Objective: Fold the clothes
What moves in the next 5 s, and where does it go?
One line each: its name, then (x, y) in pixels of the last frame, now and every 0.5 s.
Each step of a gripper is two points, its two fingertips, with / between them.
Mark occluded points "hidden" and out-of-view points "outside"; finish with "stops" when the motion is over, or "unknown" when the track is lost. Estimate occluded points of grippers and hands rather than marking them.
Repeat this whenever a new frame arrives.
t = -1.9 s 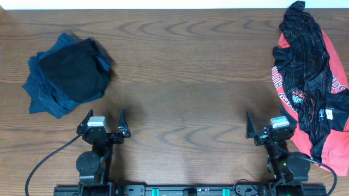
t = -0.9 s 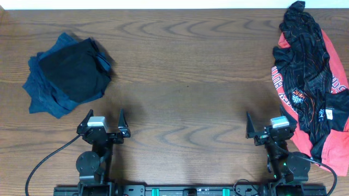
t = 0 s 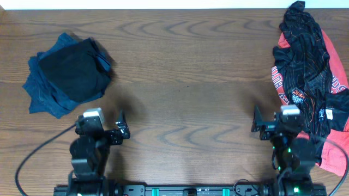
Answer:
robot's left gripper: (97, 109)/(125, 108) (99, 103)/(127, 100) stops
robot's right gripper: (257, 106)/(287, 104) (253, 94)/(282, 92) (295, 83)/(322, 91) (322, 99)/(340, 111) (325, 102)/(341, 113) (330, 98)/(343, 108) (327, 98)/(340, 108) (326, 97)/(338, 107) (332, 105)/(341, 113) (332, 107)/(337, 111) (333, 107)/(333, 107)

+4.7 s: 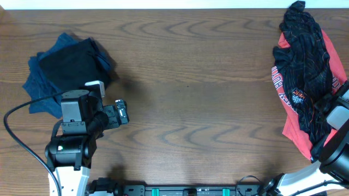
black printed jersey: (309, 78) (309, 78) (297, 68) (257, 79) (252, 81) (252, 81) (252, 81) (235, 78) (201, 73) stops
robot's left gripper: (100, 101)/(128, 99) (100, 101)/(128, 99) (100, 101)/(128, 99) (100, 101)/(128, 98) (110, 100)/(136, 97) (157, 98)/(178, 96) (188, 100)/(202, 96) (173, 86)/(174, 86) (111, 56)/(133, 46) (163, 95)/(185, 89) (186, 114)/(206, 106)
robot's right gripper: (332, 108)/(332, 108) (339, 101)/(339, 101) (272, 71)/(272, 71) (181, 81)/(193, 75) (246, 63)/(268, 64) (275, 75)/(299, 80) stops

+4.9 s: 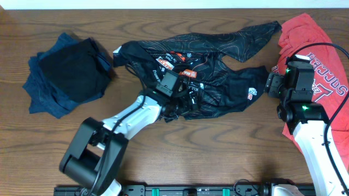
black printed jersey: (200, 73) (200, 73) (188, 71) (184, 72) (182, 72) (180, 78) (172, 89) (169, 90) (170, 91) (175, 96) (180, 101)
robot's left gripper: (184, 111)/(205, 103) (194, 114)/(194, 113) (148, 104)/(149, 104) (141, 110)/(164, 100) (166, 114)/(185, 105) (185, 114)/(185, 114) (146, 132)/(147, 131) (145, 124)/(145, 124) (145, 124)/(145, 124) (145, 124)/(145, 124) (143, 107)/(160, 102)
robot's right gripper: (274, 76)/(298, 81) (274, 76)/(298, 81) (274, 76)/(298, 81) (274, 76)/(298, 81) (274, 76)/(298, 81) (274, 76)/(298, 81) (257, 86)/(276, 87) (221, 99)/(240, 94) (229, 96)/(229, 96) (235, 88)/(235, 88) (257, 92)/(257, 92)

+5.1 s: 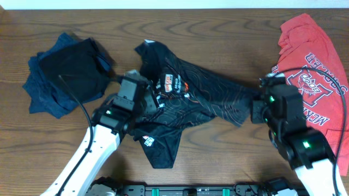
black printed jersey: (181, 102) (182, 104) (183, 106) (184, 109) (185, 84) (187, 58) (189, 47) (191, 68) (193, 88) (190, 90) (188, 91)
robot's left gripper: (145, 97)/(159, 93) (161, 70)/(174, 67) (175, 72)/(188, 75) (178, 70)/(190, 74) (179, 68)/(180, 68) (144, 19)/(144, 19) outside (142, 72)/(143, 72) (147, 80)/(148, 80) (148, 82)/(148, 82) (147, 84)/(148, 84)
robot's right gripper: (260, 96)/(260, 96) (266, 101)/(266, 101) (264, 101)/(264, 101) (263, 101)/(263, 101) (264, 100)/(264, 100) (273, 76)/(273, 76) outside (287, 75)/(287, 75) (275, 60)/(288, 62) (257, 86)/(268, 87) (247, 97)/(258, 98)

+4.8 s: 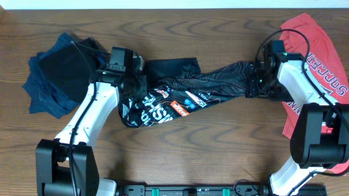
black printed jersey: (188, 91) (188, 91) (188, 91) (188, 91) (190, 91) (190, 91) (189, 92) (193, 93) stops
robot's left gripper: (147, 84)/(148, 84) (147, 84)/(148, 84) (147, 84)/(148, 84) (147, 84)/(148, 84) (147, 85)/(148, 85) (147, 85)/(148, 85) (147, 85)/(148, 85) (146, 98)/(148, 98) (143, 107)/(152, 106) (144, 101)/(155, 100) (149, 95)/(154, 94)
robot's right gripper: (248, 96)/(259, 97) (246, 95)/(257, 97) (248, 94)/(255, 95) (251, 95)/(251, 95) (245, 106)/(249, 107) (239, 106)/(249, 109) (244, 108)/(244, 108) (260, 114)/(260, 114) (267, 113)/(267, 113) stops

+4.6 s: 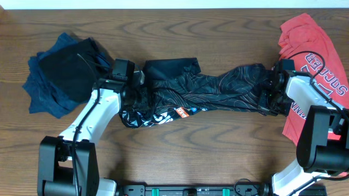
black printed jersey: (195, 93) (195, 93) (195, 93) (192, 91) (192, 90) (199, 86) (196, 67) (189, 36) (185, 27) (198, 53) (188, 62)
robot's left gripper: (145, 99)/(155, 98) (148, 96)/(156, 95) (158, 90)/(159, 90) (136, 64)/(136, 64) (116, 61)/(116, 61) (112, 75)/(113, 75) (108, 27)/(109, 27) outside (114, 22)/(114, 22) (125, 40)/(126, 40) (90, 38)/(91, 38)
robot's right gripper: (267, 113)/(267, 113) (267, 113)/(267, 113) (266, 113)/(266, 113) (278, 78)/(278, 78) (302, 68)/(302, 68) (323, 68)/(323, 68) (312, 40)/(312, 40) outside (312, 26)/(312, 26) (310, 43)/(310, 43) outside

